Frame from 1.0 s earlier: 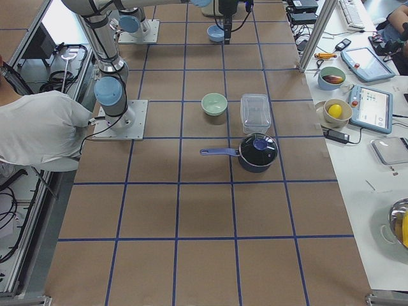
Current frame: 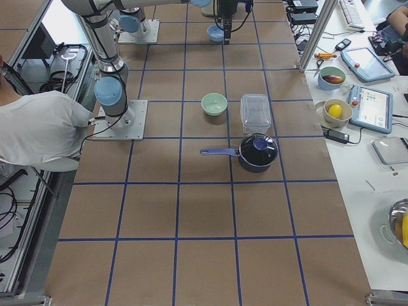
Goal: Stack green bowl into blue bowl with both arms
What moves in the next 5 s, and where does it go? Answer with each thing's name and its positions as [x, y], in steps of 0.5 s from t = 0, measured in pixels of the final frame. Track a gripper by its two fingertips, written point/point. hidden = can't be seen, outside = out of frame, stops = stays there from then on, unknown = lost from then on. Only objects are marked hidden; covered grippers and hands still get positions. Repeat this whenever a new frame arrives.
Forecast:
blue bowl: [217, 33] [216, 34] [215, 34] [215, 36] [216, 48] [217, 55] [217, 60] [218, 64] [218, 64] hidden hidden
green bowl: [214, 104] [214, 104] [214, 104] [214, 104] [214, 104] [214, 104] [214, 104] [214, 104] [215, 101] [222, 84] [225, 71]
left gripper: [226, 45]/[226, 40] [226, 45]/[226, 40] [226, 45]/[226, 40] [226, 45]/[226, 40] [226, 48]/[226, 43] [221, 69]/[222, 64] [215, 99]/[216, 93] [210, 119]/[211, 113] [211, 114]/[212, 111] [218, 98]/[219, 95] [221, 85]/[222, 82]
right gripper: outside outside outside [216, 42]/[217, 39] [218, 53]/[219, 51] [220, 58]/[220, 55] [221, 60]/[221, 56] [224, 51]/[224, 46] [231, 23]/[230, 19] outside outside

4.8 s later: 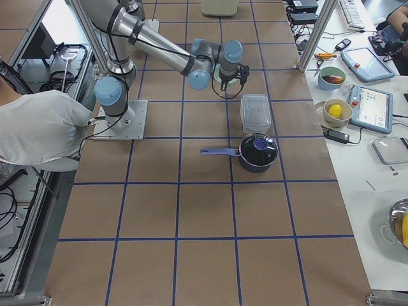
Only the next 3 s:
green bowl: [226, 74] [223, 67] [220, 61] stops
left gripper: [222, 89]/[223, 86] [220, 79]/[221, 76] [217, 68]/[218, 65] [219, 64]/[219, 60] [222, 52]/[223, 47] [222, 45]/[223, 41] [219, 47]/[219, 42]

